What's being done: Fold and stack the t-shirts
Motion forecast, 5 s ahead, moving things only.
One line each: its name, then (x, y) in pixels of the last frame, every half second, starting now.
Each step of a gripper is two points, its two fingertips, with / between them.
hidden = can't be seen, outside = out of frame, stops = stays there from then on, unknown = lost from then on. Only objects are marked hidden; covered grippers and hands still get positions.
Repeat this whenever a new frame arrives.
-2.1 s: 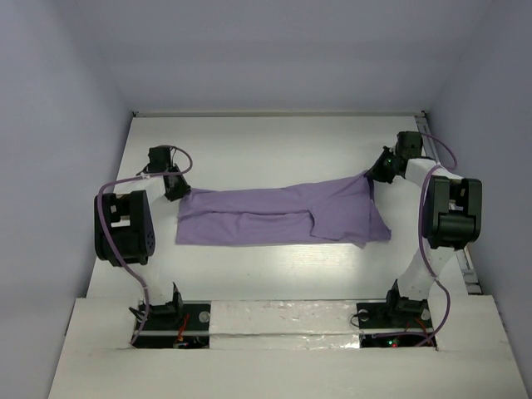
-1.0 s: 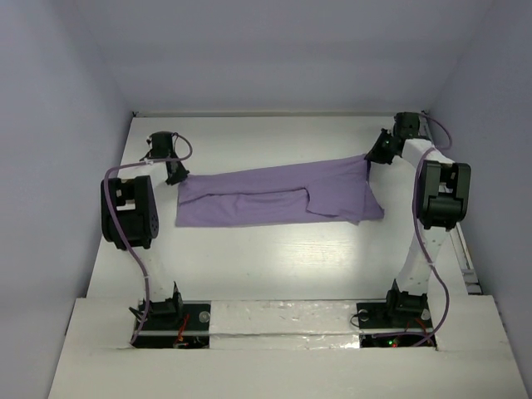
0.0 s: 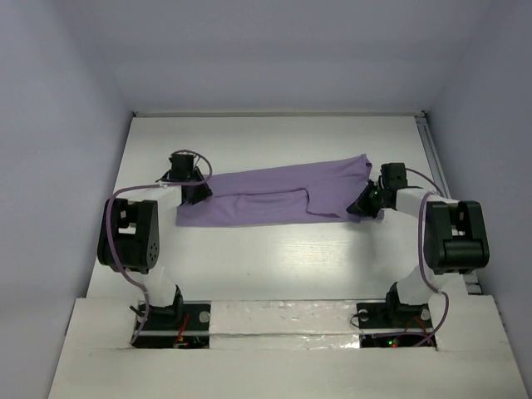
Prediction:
purple t-shirt: (286, 195) (286, 195) (284, 192) (276, 180) (271, 173) (276, 180) (290, 199) (298, 211) (299, 210) (294, 206) (280, 198)
robot's left gripper: (204, 196)/(210, 193) (189, 189)/(195, 186) (223, 172)/(229, 171) (219, 172)/(226, 170) (218, 140)/(221, 139) (219, 146)/(221, 146) (228, 149)/(231, 149) (263, 161)/(273, 160) (290, 148)/(298, 146) (290, 141)/(292, 140) (232, 151)/(242, 144)
robot's right gripper: (348, 210)/(348, 210) (360, 200)/(360, 200) (339, 180)/(339, 180) (286, 116)/(288, 119) (256, 180)/(256, 180) (231, 217)/(239, 222) (271, 241)/(271, 241) (323, 263)/(331, 268) (323, 257)/(323, 257) (325, 260)/(326, 261) (315, 260)/(331, 264)

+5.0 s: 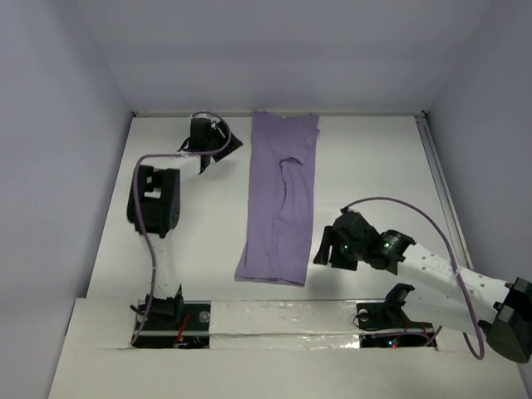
purple t-shirt: (280, 198) (280, 198) (283, 198) (287, 198) (286, 191) (285, 174) (285, 169) stops
robot's left gripper: (232, 151)/(242, 144) (228, 238)/(239, 234) (233, 273)/(244, 270) (246, 277)/(256, 274) (255, 283)/(257, 282) (269, 209)/(271, 208) (255, 169)/(257, 168) (254, 156)/(256, 156) (252, 167)/(263, 164) (259, 207)/(267, 204) (246, 201)/(254, 198)
robot's right gripper: (315, 260)/(331, 264) (298, 270)/(308, 274) (315, 274)/(315, 274) (313, 280)/(321, 284) (317, 284)/(317, 284) (326, 214)/(326, 214) (321, 162)/(321, 162) (311, 159)/(311, 159) (316, 160)/(316, 160) (310, 207)/(310, 207) (312, 204)/(317, 206)

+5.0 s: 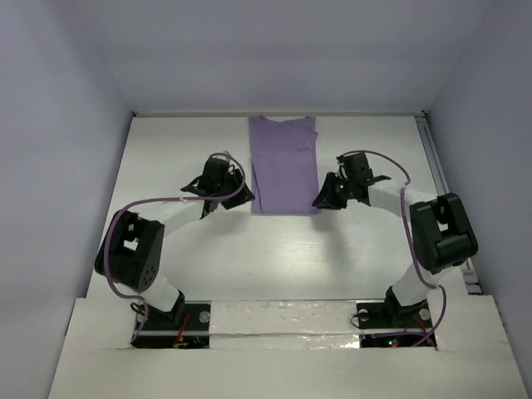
purple t-shirt: (284, 166) (284, 166) (284, 166) (285, 169) (283, 177) (283, 179) (287, 193) (284, 194) (282, 179) stops
robot's left gripper: (245, 201)/(254, 197) (248, 210)/(256, 207) (255, 211)/(257, 210) (248, 207)/(250, 207) (247, 226)/(258, 222) (250, 226)/(255, 223) (250, 239)/(252, 238) (246, 192)/(248, 191) (244, 155)/(245, 154) (241, 149)/(250, 144) (271, 173)/(272, 173)
robot's right gripper: (313, 205)/(316, 206) (318, 209)/(327, 214) (319, 210)/(319, 210) (325, 210)/(325, 210) (318, 215)/(329, 221) (321, 222)/(323, 223) (328, 242)/(328, 242) (331, 195)/(331, 195) (317, 153)/(317, 153) (313, 149)/(319, 152) (306, 176)/(306, 176)

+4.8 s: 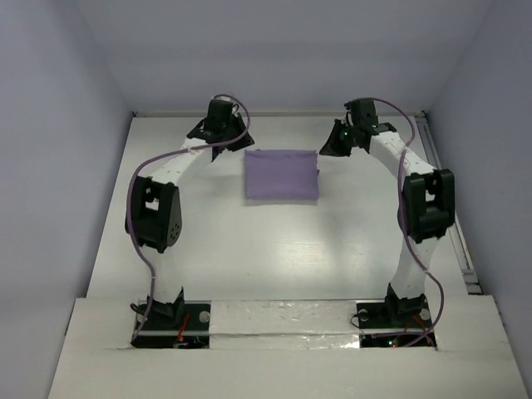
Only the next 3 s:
robot's left gripper: (252, 144)/(255, 142) (259, 201)/(261, 201) (261, 168)/(263, 168) (260, 155)/(261, 154) (251, 149)/(253, 149) (219, 90)/(238, 84) (185, 134)/(211, 126)
robot's right gripper: (319, 154)/(319, 154) (312, 203)/(312, 203) (310, 175)/(310, 175) (305, 155)/(305, 155) (315, 153)/(315, 153) (325, 115)/(340, 125) (366, 150)/(389, 157)

